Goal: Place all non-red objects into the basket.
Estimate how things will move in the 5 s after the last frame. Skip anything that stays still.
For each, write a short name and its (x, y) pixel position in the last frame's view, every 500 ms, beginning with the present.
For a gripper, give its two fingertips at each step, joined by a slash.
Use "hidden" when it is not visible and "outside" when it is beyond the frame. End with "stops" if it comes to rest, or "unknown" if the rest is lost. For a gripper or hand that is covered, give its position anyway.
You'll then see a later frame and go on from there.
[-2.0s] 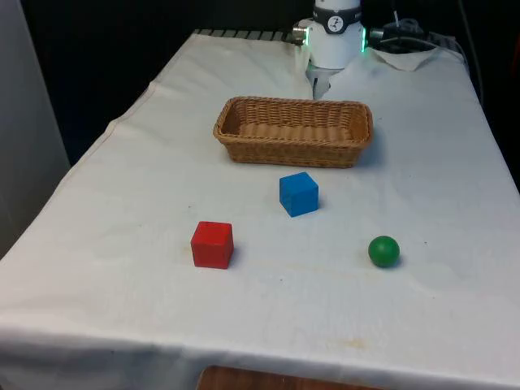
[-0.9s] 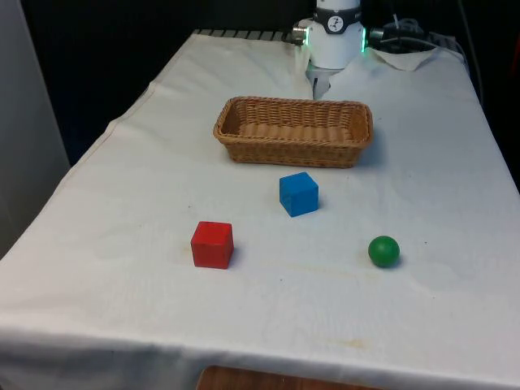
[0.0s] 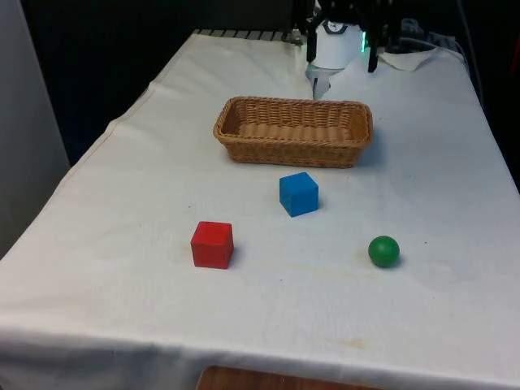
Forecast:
blue cube: (299, 194) (299, 194) (299, 194) (299, 194) (299, 194) (299, 194) (299, 194) (299, 192) (297, 183) (296, 174) (296, 142)
black two-finger gripper: (310, 61)/(371, 71) (297, 80)/(354, 93) (287, 106)/(340, 120) (289, 131)/(338, 148) (290, 150)/(334, 171) (288, 167)/(329, 191) (279, 172)/(318, 197) (278, 177)/(315, 202) (281, 169)/(312, 192) (284, 161)/(309, 182) (284, 130)/(310, 150)

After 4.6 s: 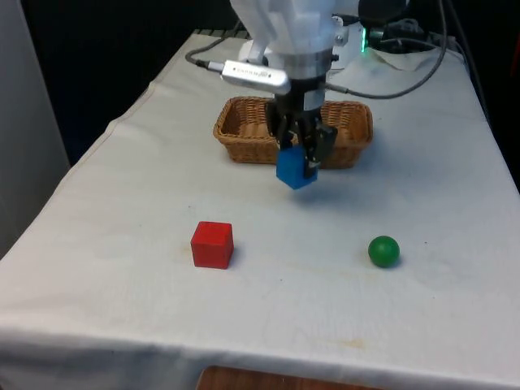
blue cube: (297, 167) (296, 136) (295, 105) (294, 79) (290, 74) (286, 69) (281, 75) (276, 88) (276, 108) (276, 121) (276, 124)
black two-finger gripper: (285, 154)/(310, 175) (284, 124)/(310, 144) (282, 94)/(311, 112) (280, 69)/(310, 86) (276, 65)/(306, 80) (272, 62)/(301, 75) (267, 69)/(296, 80) (263, 83)/(290, 93) (264, 103)/(290, 113) (259, 113)/(294, 125) (262, 107)/(305, 116)

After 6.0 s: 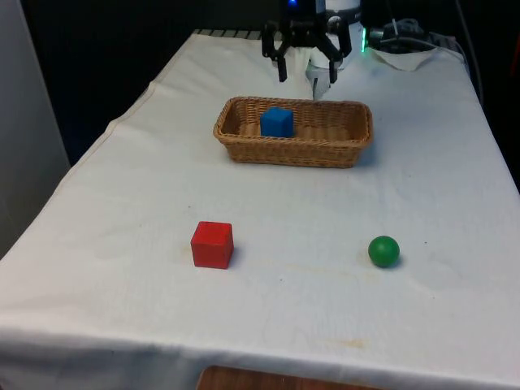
black two-finger gripper: (283, 80)/(333, 82) (290, 67)/(344, 68) (303, 67)/(360, 69) (323, 79)/(384, 82) (344, 91)/(409, 95) (352, 119)/(418, 123) (354, 149)/(421, 154) (354, 179)/(422, 185) (351, 210)/(419, 216) (347, 241)/(415, 248) (349, 251)/(414, 257)

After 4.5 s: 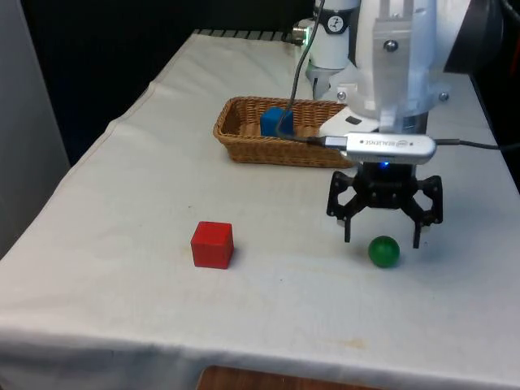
green ball: (383, 251) (383, 251) (379, 251) (379, 228) (372, 192) (366, 156) (358, 123) (346, 94) (336, 80) (333, 84) (331, 98)
black two-finger gripper: (347, 241)/(415, 248) (349, 251)/(414, 257) (361, 258)/(397, 262) (360, 236)/(397, 240) (354, 200)/(390, 203) (347, 164)/(384, 166) (340, 130)/(375, 132) (329, 102)/(362, 103) (320, 88)/(352, 88) (318, 92)/(348, 92) (317, 106)/(346, 106)

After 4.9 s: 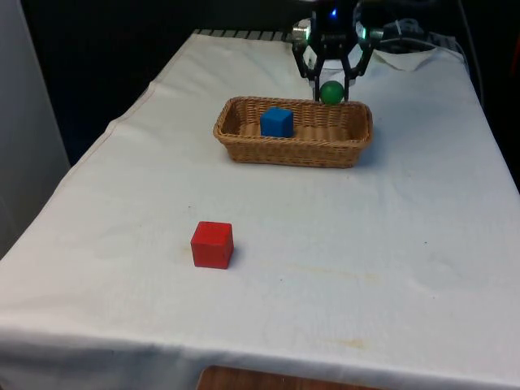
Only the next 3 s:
green ball: (331, 93) (330, 119) (330, 125) (331, 131) stops
black two-finger gripper: (317, 101)/(346, 102) (316, 125)/(344, 124) (312, 126)/(349, 126) (307, 128)/(354, 127) (305, 122)/(356, 121) (303, 111)/(356, 110) (302, 104)/(357, 103)

